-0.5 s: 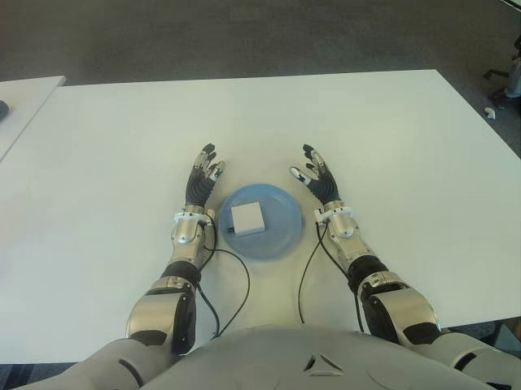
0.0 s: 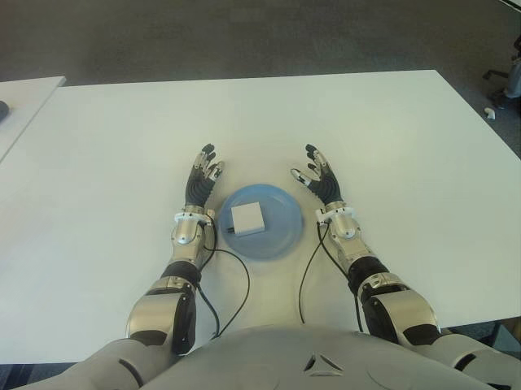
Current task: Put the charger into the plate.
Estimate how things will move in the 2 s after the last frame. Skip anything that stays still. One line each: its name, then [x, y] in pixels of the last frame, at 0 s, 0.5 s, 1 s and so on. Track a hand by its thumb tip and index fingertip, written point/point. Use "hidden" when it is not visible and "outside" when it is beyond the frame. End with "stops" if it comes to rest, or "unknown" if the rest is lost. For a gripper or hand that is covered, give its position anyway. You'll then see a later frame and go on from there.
right robot hand: [293, 170]/[308, 145] [299, 168]/[317, 145] stops

